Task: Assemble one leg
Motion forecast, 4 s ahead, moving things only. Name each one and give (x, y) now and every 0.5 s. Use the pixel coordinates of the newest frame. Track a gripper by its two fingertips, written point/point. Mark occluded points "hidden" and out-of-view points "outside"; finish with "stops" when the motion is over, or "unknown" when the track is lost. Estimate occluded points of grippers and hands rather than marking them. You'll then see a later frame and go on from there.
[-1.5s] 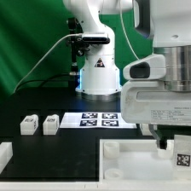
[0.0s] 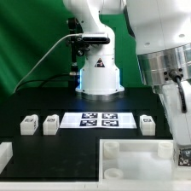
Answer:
white square tabletop: (144, 164) (144, 164) (144, 164) (144, 164) (140, 163) (136, 161) stops
white tagged table leg: (183, 158) (183, 158) (183, 158) (182, 158) (176, 157) (170, 157) stops
gripper: (183, 146)/(188, 155) (176, 136)/outside (165, 155)/outside (165, 156)/outside (167, 155)/(185, 159) (161, 154)/(179, 159) (155, 152)/(187, 161) (155, 145)/outside (155, 146)/outside

